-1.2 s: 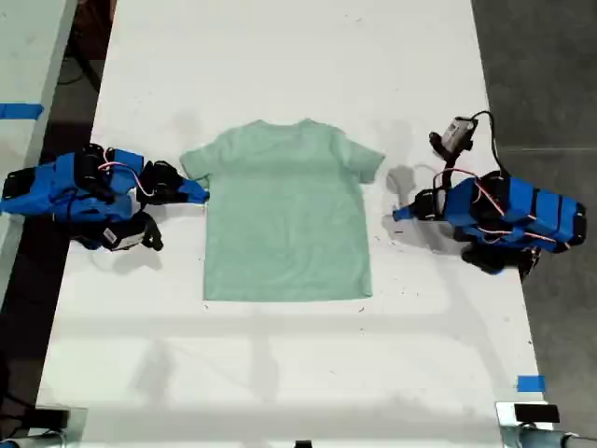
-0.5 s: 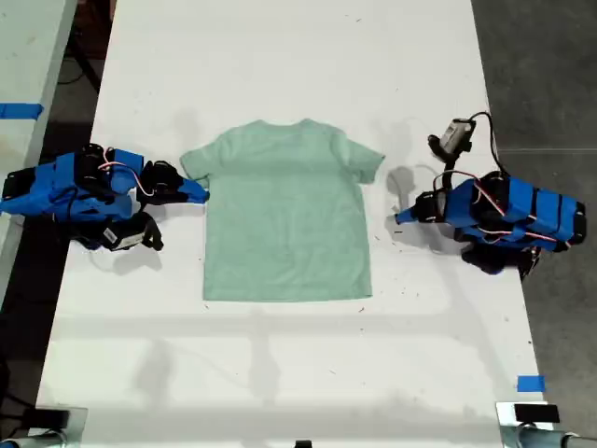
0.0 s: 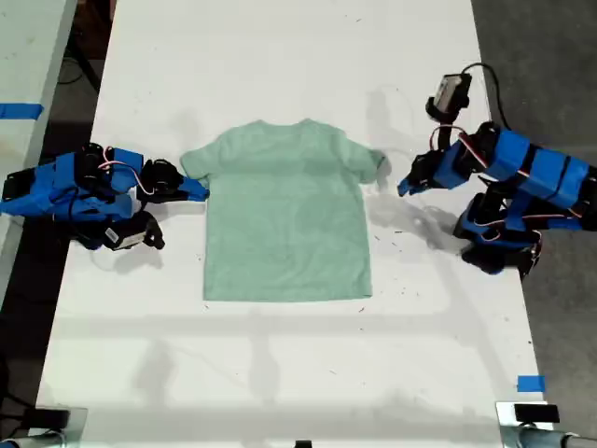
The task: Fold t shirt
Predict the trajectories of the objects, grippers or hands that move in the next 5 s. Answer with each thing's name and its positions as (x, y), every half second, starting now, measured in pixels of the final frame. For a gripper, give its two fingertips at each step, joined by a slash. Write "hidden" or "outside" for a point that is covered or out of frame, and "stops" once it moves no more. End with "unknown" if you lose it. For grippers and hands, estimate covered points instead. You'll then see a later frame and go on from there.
robot's right gripper: (410, 190)/(405, 189) (394, 158)/(374, 154) (390, 160)/(371, 155) (388, 164)/(375, 160) (388, 162)/(386, 162) (360, 141)/(359, 141) (319, 162)/(318, 162) (312, 180)/(293, 187) (365, 139)/(350, 138) (419, 204)/(410, 200) (405, 230)/(396, 228)

